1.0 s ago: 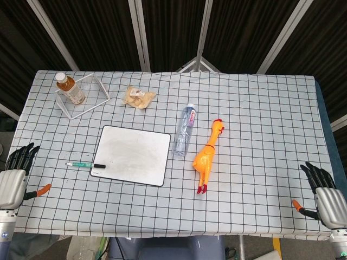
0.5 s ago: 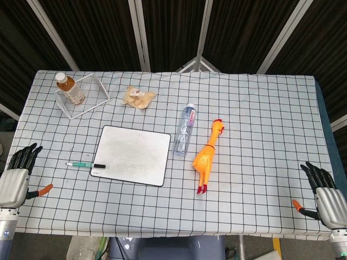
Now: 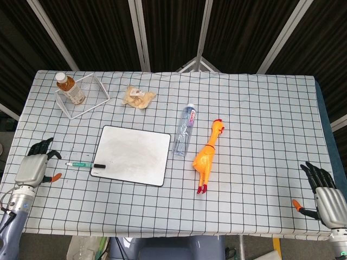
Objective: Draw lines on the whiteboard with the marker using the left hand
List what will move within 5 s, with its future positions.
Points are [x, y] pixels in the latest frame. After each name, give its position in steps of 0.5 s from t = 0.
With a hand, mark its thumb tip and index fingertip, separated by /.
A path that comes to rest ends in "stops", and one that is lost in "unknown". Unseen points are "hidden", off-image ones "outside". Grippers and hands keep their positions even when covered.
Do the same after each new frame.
green marker with black cap: [86, 165] [86, 165] [86, 165] [87, 164] [94, 160] [113, 145] [132, 147] [143, 149] [147, 150] [138, 146] [133, 137]
left robot hand: [61, 174]/[61, 158] [77, 170]/[78, 160] [82, 167]/[83, 161] [87, 167]/[87, 161] [94, 162]/[94, 157] [116, 147]/[114, 142] [135, 149]/[133, 144] [146, 151]/[144, 146] [149, 153]/[148, 147] [140, 149]/[139, 144] [136, 139]/[134, 134]

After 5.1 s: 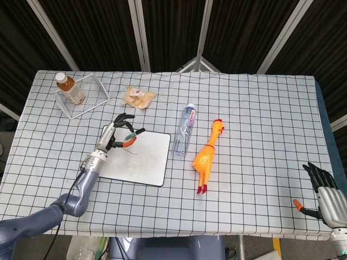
green marker with black cap: [132, 135] [143, 139] [151, 142] [154, 144] [152, 147] [143, 149] [128, 147] [112, 141] [100, 145] [96, 153] [93, 154]
left robot hand: [135, 137]/[133, 132] [146, 141]/[144, 136] [154, 144]/[152, 139] [157, 146]/[155, 141] [154, 149]/[152, 144] [145, 152]/[143, 147] [131, 150]/[128, 144] [115, 143]/[113, 138] [101, 147]/[100, 142] [95, 156]/[95, 150] [90, 161]/[89, 153]

